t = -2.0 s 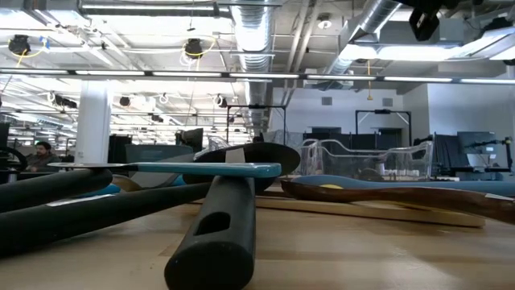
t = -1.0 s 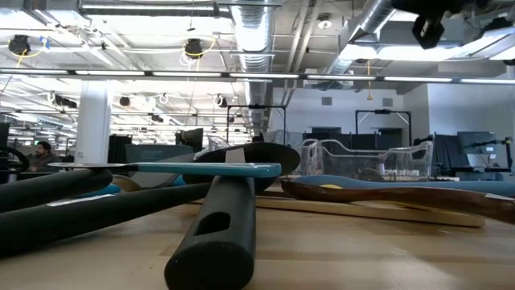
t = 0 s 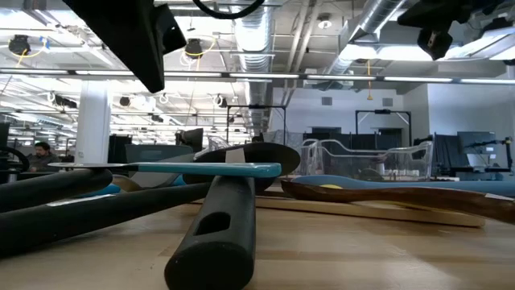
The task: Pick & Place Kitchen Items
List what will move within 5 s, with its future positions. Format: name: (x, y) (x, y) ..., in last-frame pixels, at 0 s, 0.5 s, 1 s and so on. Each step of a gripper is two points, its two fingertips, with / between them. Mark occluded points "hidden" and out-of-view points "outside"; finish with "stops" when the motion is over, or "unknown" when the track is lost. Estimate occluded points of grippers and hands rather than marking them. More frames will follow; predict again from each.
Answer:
teal-handled knife: (169, 168) (169, 168) (169, 168) (169, 168) (169, 168) (168, 168) (162, 167) (157, 165) (152, 145) (138, 50) (147, 19)
robot's left gripper: (154, 89)/(153, 89) (135, 126)/(128, 124) (171, 121)/(153, 112) (170, 160)/(138, 156) (174, 176)/(148, 177) (169, 179)/(146, 178) (147, 199)/(121, 201) (143, 198)/(131, 199) (135, 198)/(132, 198) (184, 74)/(183, 73) outside

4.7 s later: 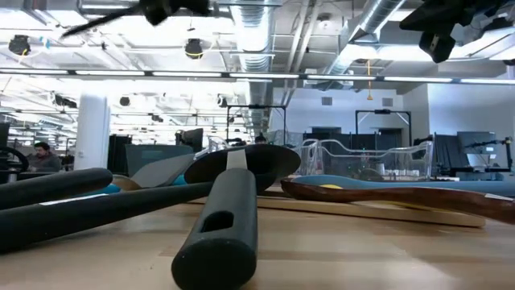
teal-handled knife: (133, 12) (157, 24) (180, 36) (199, 53) (198, 87) (196, 116) (190, 128) (184, 140) hidden hidden hidden
robot's left gripper: (207, 5)/(207, 3) outside (221, 8)/(222, 8) (212, 59)/(212, 59) (209, 105)/(210, 105) (205, 122)/(205, 122) (193, 143)/(194, 143) (186, 151)/(186, 151) (185, 151)/(187, 151) (203, 130)/(203, 130) (213, 37)/(213, 37)

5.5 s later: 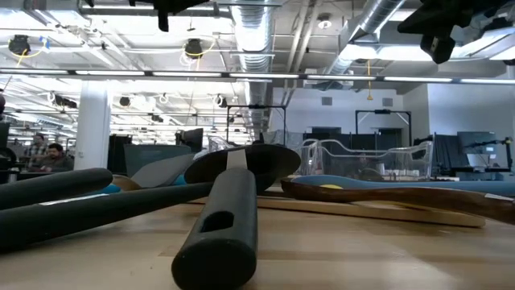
robot's right gripper: (398, 30)/(398, 30) (398, 30)/(398, 31) (398, 30)/(398, 30) (373, 5)/(373, 5) outside outside (375, 2)/(375, 2) (372, 16)/(372, 16) (370, 17)/(370, 17) (371, 65)/(371, 65) (383, 126)/(383, 126)

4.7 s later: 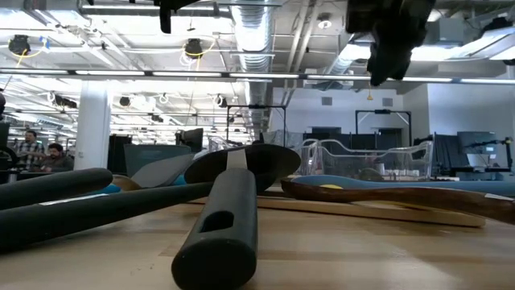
blue silicone spoon: (404, 186) (404, 186) (404, 186) (404, 186) (404, 186) (404, 186) (404, 185) (396, 174) (359, 136) (318, 85) (328, 46)
robot's right gripper: (373, 87)/(373, 87) (388, 140)/(388, 140) (392, 153)/(392, 153) (402, 169)/(396, 172) (397, 182)/(391, 184) (404, 209)/(398, 207) (402, 208)/(399, 208) (399, 192)/(397, 192) (351, 148)/(349, 149) (307, 90)/(306, 92) (319, 44)/(319, 45)

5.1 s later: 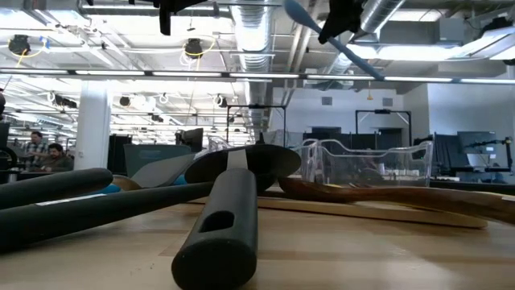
blue silicone spoon: (331, 39) (332, 83) (340, 107) (342, 119) (342, 122) (341, 122) (351, 138) (357, 139) (363, 148) (369, 155) (372, 170)
robot's right gripper: (319, 41)/(320, 42) (319, 86)/(320, 87) (329, 111)/(331, 111) (331, 122)/(332, 121) (332, 123)/(334, 123) (333, 123)/(334, 123) (342, 139)/(343, 138) (348, 140)/(350, 139) (353, 148)/(355, 147) (360, 158)/(361, 157) (359, 159)/(362, 156)

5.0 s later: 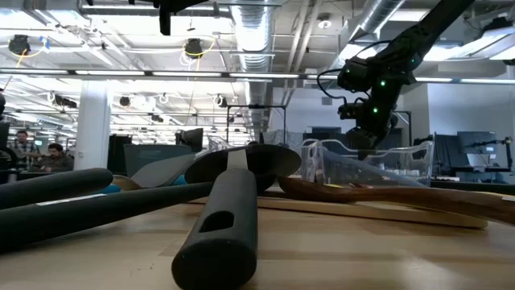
robot's right gripper: (359, 159)/(362, 156) (351, 150)/(354, 147) (334, 123)/(336, 121) (322, 90)/(324, 90) (319, 79)/(320, 79) (319, 76)/(319, 75) (327, 77)/(327, 76) (334, 74)/(335, 74) (344, 72)/(344, 72) (345, 67)/(347, 69) (372, 74)/(375, 75)

